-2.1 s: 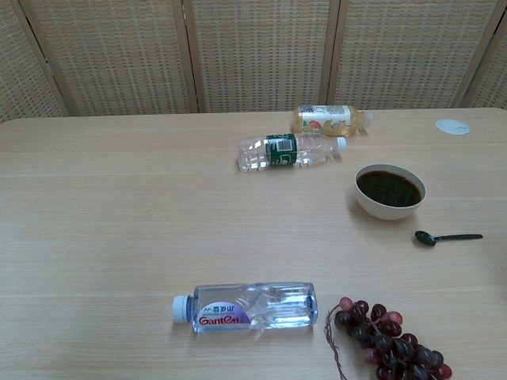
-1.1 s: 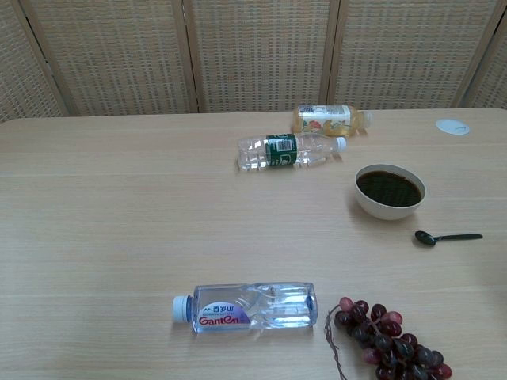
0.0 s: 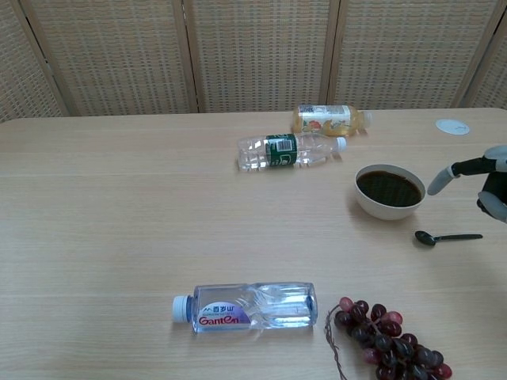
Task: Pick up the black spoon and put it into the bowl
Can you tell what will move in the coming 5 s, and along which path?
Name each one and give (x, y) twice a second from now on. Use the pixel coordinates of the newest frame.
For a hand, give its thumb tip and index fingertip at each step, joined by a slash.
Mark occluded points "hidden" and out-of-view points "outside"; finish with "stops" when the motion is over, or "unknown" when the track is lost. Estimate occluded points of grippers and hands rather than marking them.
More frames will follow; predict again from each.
black plastic spoon: (446, 237) (446, 237) (446, 237) (442, 230) (438, 220) (445, 224) (446, 225) (447, 225) (455, 227) (475, 223) (484, 237)
right robot hand: (480, 195)/(430, 193) (463, 214)/(421, 214) (449, 227)/(412, 229) (451, 235)/(415, 237) (465, 240)/(428, 243) (484, 233)/(444, 236) (484, 228)/(446, 230) (485, 224)/(448, 226) (505, 238)/(473, 238) (505, 245)/(490, 245) outside

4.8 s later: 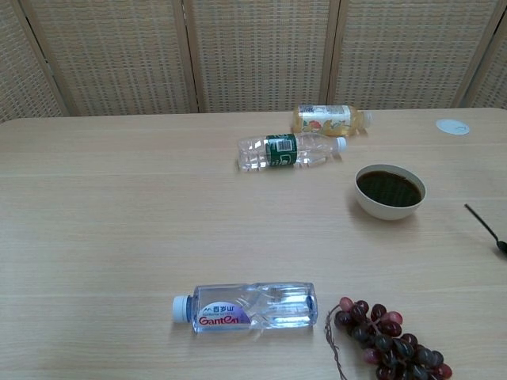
black plastic spoon: (490, 231) (475, 245) (475, 245) (475, 245) (475, 247) (478, 254) (485, 262) stops
right robot hand: outside (505, 227)/(495, 225) (505, 230)/(477, 230) (494, 228)/(464, 232) (485, 230)/(454, 237) (487, 244)/(455, 251) (500, 250)/(467, 259) (495, 243)/(477, 225) (486, 250)/(473, 231) (480, 262)/(470, 247) (478, 270)/(467, 259)

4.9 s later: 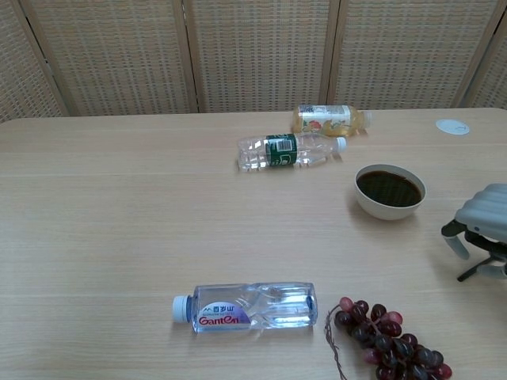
black plastic spoon: (485, 262) (485, 262) (485, 262) (483, 262) (475, 260) (471, 259) (472, 261) (466, 236) (445, 198) (400, 176) (369, 172)
right robot hand: (478, 269)/(467, 258) (477, 272)/(467, 263) (475, 275)/(466, 267) (471, 275)/(463, 269) (468, 272)/(462, 270) (467, 272)/(462, 271) (467, 273)/(463, 273) (457, 247)/(451, 244) (433, 207)/(428, 203) (387, 171)/(383, 167) (356, 159)/(352, 155)

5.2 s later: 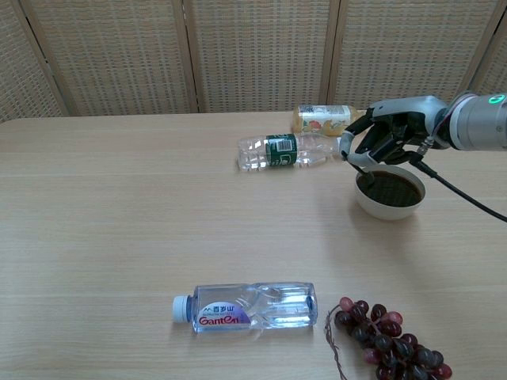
black plastic spoon: (361, 172) (374, 182) (386, 185) (376, 191) (388, 184) (375, 188) (394, 189) (386, 187) (385, 189) (381, 185) (379, 187)
right robot hand: (349, 158)/(345, 155) (362, 171)/(358, 172) (374, 177)/(370, 177) (363, 183)/(359, 182) (376, 177)/(372, 177) (363, 178)/(358, 179) (384, 180)/(379, 181) (374, 178)/(370, 178) (373, 180)/(368, 180) (369, 175)/(365, 175) (367, 177)/(362, 177)

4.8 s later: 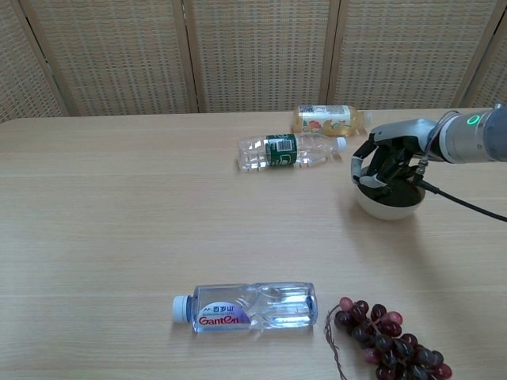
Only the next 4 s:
black plastic spoon: (373, 189) (389, 184) (391, 187) (392, 190) (386, 191) stops
right robot hand: (360, 180)/(356, 180) (377, 174)/(372, 174) (380, 178)/(375, 179) (380, 181)/(376, 182) (376, 183)/(368, 179) (381, 188)/(364, 164) (394, 151)/(379, 121) (504, 121)/(496, 73) outside

